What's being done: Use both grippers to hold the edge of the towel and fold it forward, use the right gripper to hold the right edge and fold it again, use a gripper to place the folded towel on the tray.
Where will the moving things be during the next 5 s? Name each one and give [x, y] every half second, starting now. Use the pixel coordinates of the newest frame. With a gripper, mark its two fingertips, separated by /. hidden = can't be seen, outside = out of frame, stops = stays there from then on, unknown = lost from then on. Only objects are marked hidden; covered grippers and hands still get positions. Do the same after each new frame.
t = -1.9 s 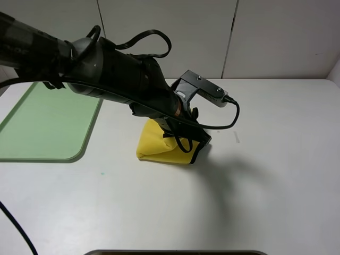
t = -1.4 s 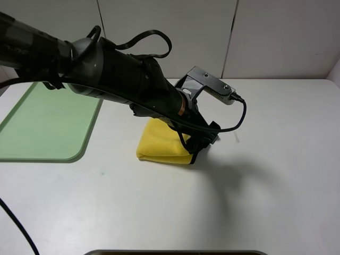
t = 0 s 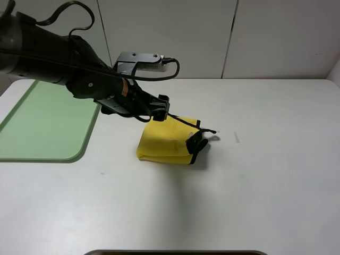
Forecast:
yellow towel with black trim: [170, 140] [170, 140] [170, 139] [169, 139] [168, 139] [165, 139] [132, 125] [88, 119] [60, 118] [54, 117] [54, 121]
black robot gripper: [122, 114]/[157, 118] [125, 126]/[157, 129] [134, 131]/[155, 133] [143, 136]/[154, 137] [147, 139]/[152, 140] [145, 140]/[150, 140] [118, 116]/[122, 116] [72, 109]/[76, 109] [44, 107]/[48, 107] [39, 107]/[43, 107] [22, 105]/[53, 108]

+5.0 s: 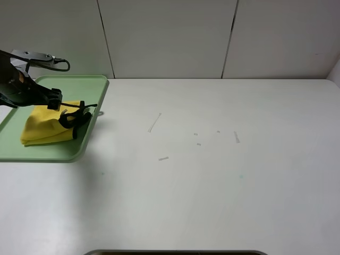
black robot gripper: [21, 105]/[54, 108] [19, 102]/[53, 105] [5, 100]/[41, 103] [0, 109]/[24, 111] outside outside outside outside outside outside outside

